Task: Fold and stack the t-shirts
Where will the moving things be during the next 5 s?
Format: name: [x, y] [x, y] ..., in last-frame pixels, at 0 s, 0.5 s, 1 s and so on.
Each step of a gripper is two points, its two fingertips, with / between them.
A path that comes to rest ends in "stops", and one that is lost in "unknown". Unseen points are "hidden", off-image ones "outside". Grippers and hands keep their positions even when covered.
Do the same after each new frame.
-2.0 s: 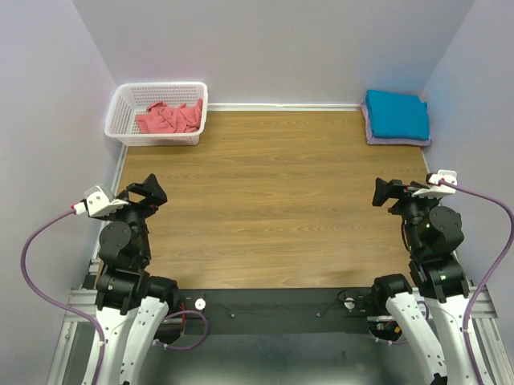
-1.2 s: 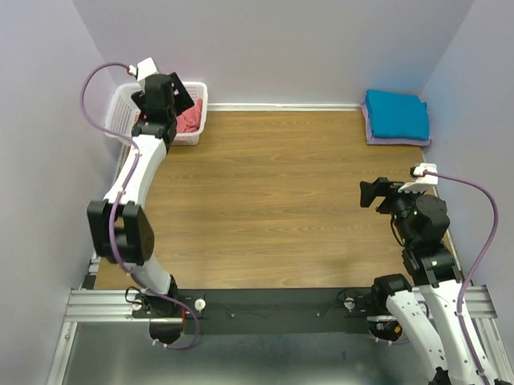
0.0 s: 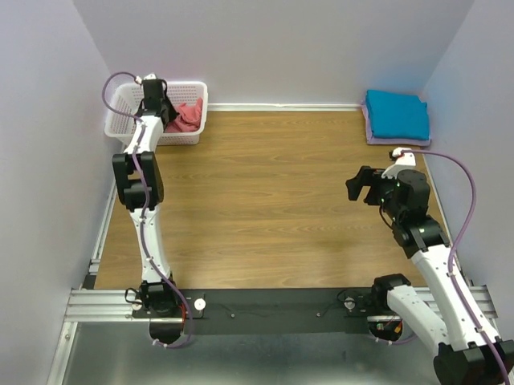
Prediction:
red t-shirt: [173, 118] [182, 72] [262, 131] [283, 186] [275, 200] stops
robot's left gripper: [170, 114]/[170, 114] [183, 18]/[183, 18] [254, 61]/[254, 61] [204, 189]/[222, 186] [244, 179]/[258, 180] [295, 176]/[302, 178] [293, 181]/[301, 182] [294, 181]/[294, 181] [281, 178]/[281, 178] [215, 162]/[215, 162] [192, 168]/[192, 168]
robot's right gripper: [349, 181]/[374, 182] [351, 171]/[377, 171] [357, 167]/[385, 166] [342, 175]/[366, 173] [324, 189]/[343, 195] [330, 203]/[350, 210] [330, 207]/[351, 214] [330, 207]/[351, 214] [330, 207]/[351, 213] [332, 183]/[342, 186] [325, 173]/[335, 172]

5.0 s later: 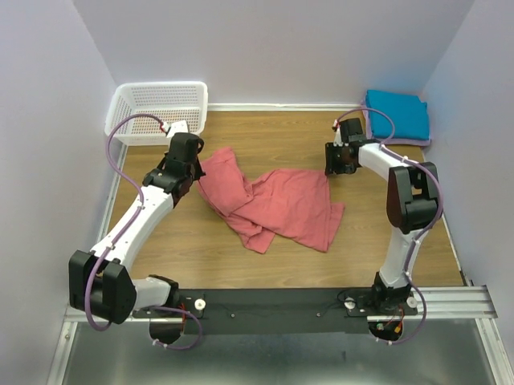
red t-shirt: [273, 201] [270, 200] [268, 200] [268, 199] [271, 177] [249, 114] [245, 135] [261, 216] [273, 227] [271, 216] [272, 217]
robot's left gripper: [192, 168]/[192, 168] [177, 167]/[177, 167] [170, 166]/[170, 166] [168, 167]/[168, 167] [156, 133]/[156, 133] [88, 43]/[88, 43] outside [106, 62]/[106, 62] [182, 124]/[182, 124] stops
robot's right gripper: [326, 173]/[335, 173] [320, 172]/[329, 170] [320, 172]/[328, 170] [322, 174]/[323, 173] [334, 155]/[334, 155] [405, 55]/[405, 55] [486, 75]/[486, 75] [407, 108]/[407, 108] [361, 152]/[361, 152] [356, 146]/[356, 146] [365, 144]/[365, 144]

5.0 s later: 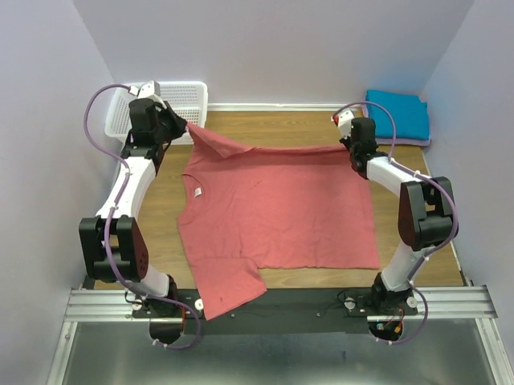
robot's left gripper: [184, 121]/[184, 121] [185, 149]/[185, 149] [191, 176]/[191, 176] [194, 185]/[194, 185] [195, 187]/[195, 187] [193, 187]/[193, 187] [193, 188]/[193, 188] [193, 191]/[193, 191] [192, 196]/[192, 196] [190, 200]/[190, 200] [190, 200]/[190, 200]
robot's right gripper: [365, 144]/[365, 144] [369, 150]/[369, 150] [371, 163]/[371, 163] [366, 176]/[369, 175] [352, 170]/[370, 167] [365, 169]/[380, 172] [360, 171]/[369, 175] [360, 168]/[366, 171] [366, 163]/[366, 163] [362, 160]/[368, 162] [372, 155]/[382, 164]

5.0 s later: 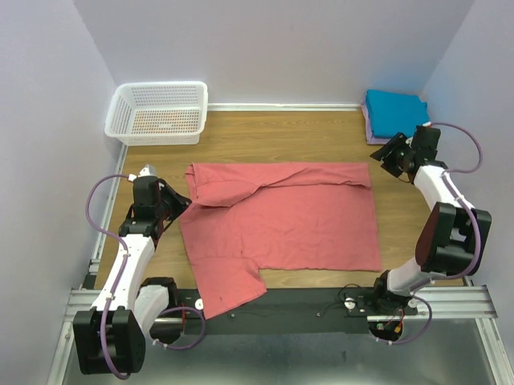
robot's left gripper: [190, 200]/[190, 200] [189, 199]/[189, 199] [186, 187]/[186, 187] [185, 192]/[185, 192] [186, 199]/[186, 199] [185, 204]/[185, 204] [185, 205]/[185, 205] [187, 202]/[187, 202] [189, 165]/[189, 165] [190, 153]/[190, 153] [191, 154]/[191, 154]
robot's right gripper: [372, 156]/[381, 165] [363, 182]/[367, 194] [362, 183]/[365, 194] [363, 188]/[364, 190] [366, 188]/[366, 188] [370, 186]/[370, 186] [364, 174]/[371, 182] [286, 180]/[294, 182] [241, 195]/[249, 191] [228, 201]/[234, 195] [226, 196]/[232, 189]

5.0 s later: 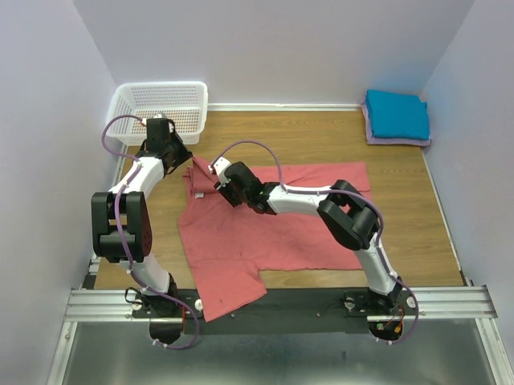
robot's left gripper: [191, 154]/[191, 154] [191, 155]/[191, 155] [190, 155]/[190, 155] [188, 175]/[188, 175] [188, 207]/[188, 207] [191, 214]/[191, 214] [194, 223]/[196, 221] [183, 211]/[191, 203] [185, 169]/[189, 166] [190, 171]/[190, 171] [187, 171]/[187, 171]
robot's right gripper: [226, 196]/[232, 189] [227, 193]/[231, 189] [231, 190]/[231, 190] [236, 194]/[236, 194] [245, 213]/[245, 213] [251, 219]/[251, 219] [254, 212]/[262, 202] [314, 169]/[325, 170] [341, 162]/[349, 166] [350, 170]/[356, 175] [357, 165]/[363, 171]

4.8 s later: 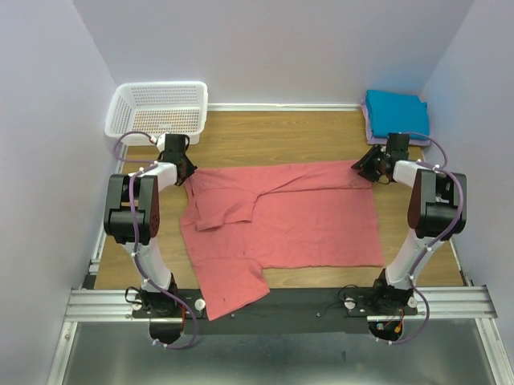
robot's left gripper: [188, 172]/[188, 172] [183, 168]/[186, 166] [173, 178]/[183, 173] [171, 191]/[184, 186] [170, 189]/[184, 184] [168, 190]/[186, 183] [168, 190]/[186, 183] [168, 190]/[186, 183] [167, 190]/[186, 183] [171, 193]/[190, 187] [197, 221]/[212, 213]
robot's right gripper: [353, 168]/[359, 174] [356, 163]/[362, 169] [282, 183]/[288, 187] [252, 212]/[257, 216] [247, 214]/[252, 218] [250, 214]/[250, 214] [254, 215]/[254, 215] [259, 217]/[259, 217] [264, 214]/[264, 214] [260, 209]/[266, 210] [260, 200]/[274, 202]

